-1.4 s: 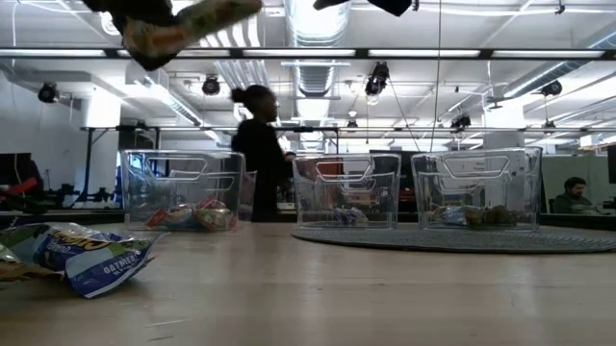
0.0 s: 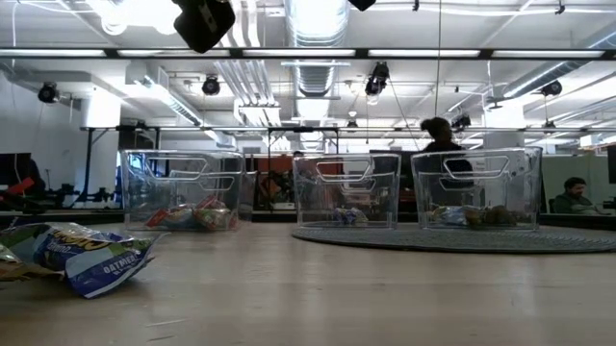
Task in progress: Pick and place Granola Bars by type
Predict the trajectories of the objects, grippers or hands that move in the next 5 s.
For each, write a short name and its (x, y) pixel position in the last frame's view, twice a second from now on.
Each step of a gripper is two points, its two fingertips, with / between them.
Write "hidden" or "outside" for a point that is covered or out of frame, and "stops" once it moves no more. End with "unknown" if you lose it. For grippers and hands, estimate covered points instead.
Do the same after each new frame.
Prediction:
light blue and tan granola bar: hidden hidden hidden (455, 91) (485, 143) (481, 182) (481, 198) (483, 214) stops
robot's left gripper: outside outside (219, 61)/(219, 47) (188, 66)/(187, 50) (192, 65)/(192, 49) (191, 66)/(194, 49) (189, 69)/(194, 51) (167, 73)/(165, 54) outside outside outside
robot's right gripper: outside outside (312, 24)/(315, 28) (446, 60)/(449, 60) (471, 137)/(477, 137) (471, 171)/(479, 171) (461, 156)/(482, 154) (385, 63)/(400, 77) (369, 73)/(375, 98) (346, 47)/(371, 83) (355, 37)/(387, 80)

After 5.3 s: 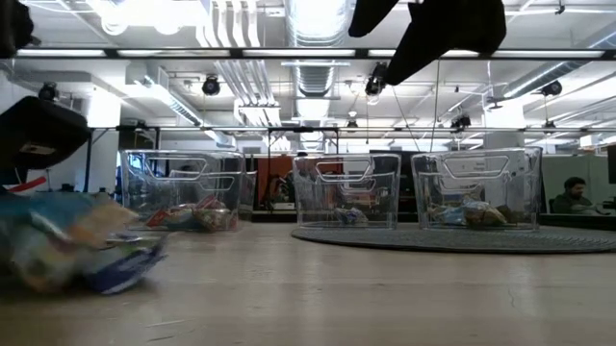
light blue and tan granola bar: (50, 235) (61, 108) (172, 49) (227, 51) (256, 64) (259, 74) (260, 80) stops
robot's left gripper: outside outside (162, 45)/(162, 40) (205, 85)/(205, 83) (226, 79)/(226, 78) (227, 95)/(227, 94) (233, 94)/(233, 93) (229, 98)/(229, 97) (230, 97)/(229, 96) (232, 97)/(231, 96) (235, 93)/(235, 92)
robot's right gripper: (360, 43)/(389, 82) (338, 51)/(359, 78) (282, 29)/(286, 50) (274, 31)/(282, 63) (262, 45)/(272, 76) (256, 50)/(264, 73) (274, 71)/(278, 85) (295, 85)/(301, 106) (287, 84)/(294, 107) (274, 72)/(282, 99) (277, 78)/(281, 93)

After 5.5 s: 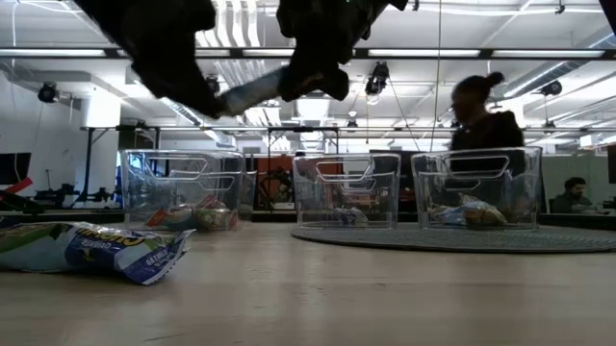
light blue and tan granola bar: (265, 88) (353, 99) (427, 136) (456, 168) (456, 195) (456, 207) stops
robot's left gripper: (218, 113)/(219, 108) (193, 131)/(195, 127) (193, 138)/(196, 135) (192, 138)/(196, 135) (194, 138)/(198, 135) (190, 144)/(195, 139) (182, 151)/(189, 144) (137, 154)/(144, 140) (35, 162)/(41, 150) (15, 167)/(24, 160) (27, 169)/(34, 162)
robot's right gripper: (282, 91)/(284, 96) (363, 102)/(366, 102) (456, 116)/(459, 114) (460, 158)/(463, 156) (465, 184)/(477, 180) (445, 146)/(462, 145) (408, 100)/(426, 112) (398, 85)/(410, 107) (421, 121)/(431, 140) (393, 110)/(404, 126) (372, 98)/(385, 116)

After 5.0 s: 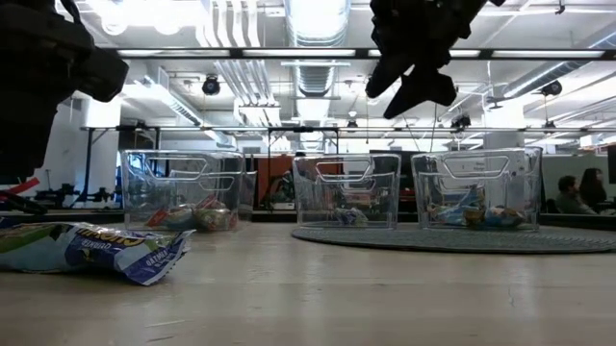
robot's left gripper: (27, 169)/(34, 162) outside outside outside outside outside outside outside outside outside outside
robot's right gripper: (372, 98)/(385, 116) (377, 102)/(389, 120) (377, 103)/(390, 121) (380, 105)/(392, 122) (383, 110)/(396, 127) (383, 111)/(396, 127) (385, 113)/(397, 129) (388, 118)/(401, 134) (390, 122)/(403, 137) (390, 122)/(403, 138) (374, 100)/(386, 119)

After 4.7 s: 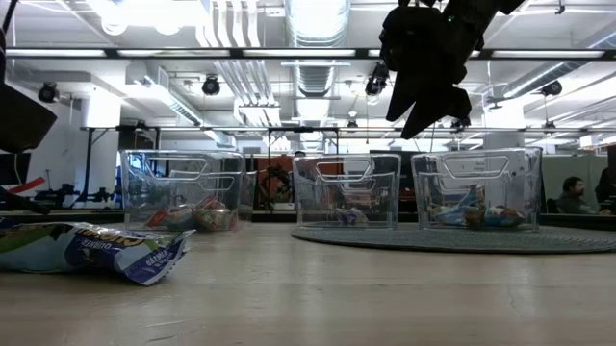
blue granola bar: hidden (48, 130) (177, 97) (286, 105) (325, 154) (353, 193) (366, 213) stops
purple oatmeal granola bar: (85, 251) (85, 251) (85, 251) (85, 251) (85, 251) (85, 251) (85, 251) (85, 251) (85, 251) (85, 251) (124, 200)
robot's left gripper: outside outside (204, 92)/(208, 87) (318, 113)/(320, 109) (338, 144)/(342, 142) (319, 160)/(332, 153) (256, 66)/(255, 50) (58, 132)/(4, 108) (46, 200)/outside (53, 244)/outside (58, 237)/(40, 237)
robot's right gripper: (390, 122)/(403, 138) (363, 77)/(376, 98) (368, 32)/(378, 57) outside/(365, 18) outside/(370, 8) outside outside/(387, 7) outside/(392, 20) stops

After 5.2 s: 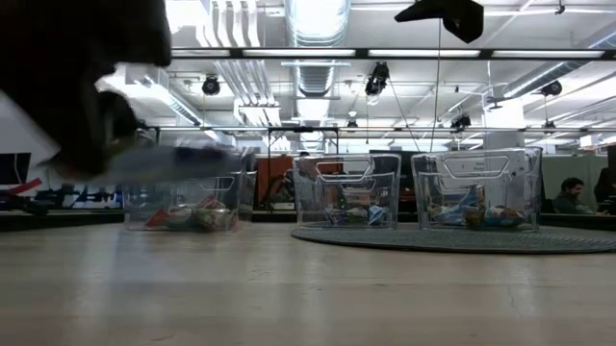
purple oatmeal granola bar: (149, 165) (290, 64) (319, 115) (340, 173) (345, 215) stops
robot's left gripper: (102, 177)/(96, 171) (280, 68)/(284, 61) (317, 125)/(321, 120) (329, 155)/(337, 146) (314, 125)/(325, 111) (294, 56)/(302, 35) (265, 40)/(262, 10) (209, 31)/(200, 1) (178, 52)/(168, 25) (175, 97)/(170, 73) (177, 100)/(174, 78)
robot's right gripper: outside/(396, 19) outside/(398, 7) outside/(397, 10) outside/(398, 15) outside/(398, 18) outside/(415, 12) outside/(451, 31) outside/(473, 13) outside/(486, 24) (511, 24)/(492, 59) (511, 30)/(492, 65)

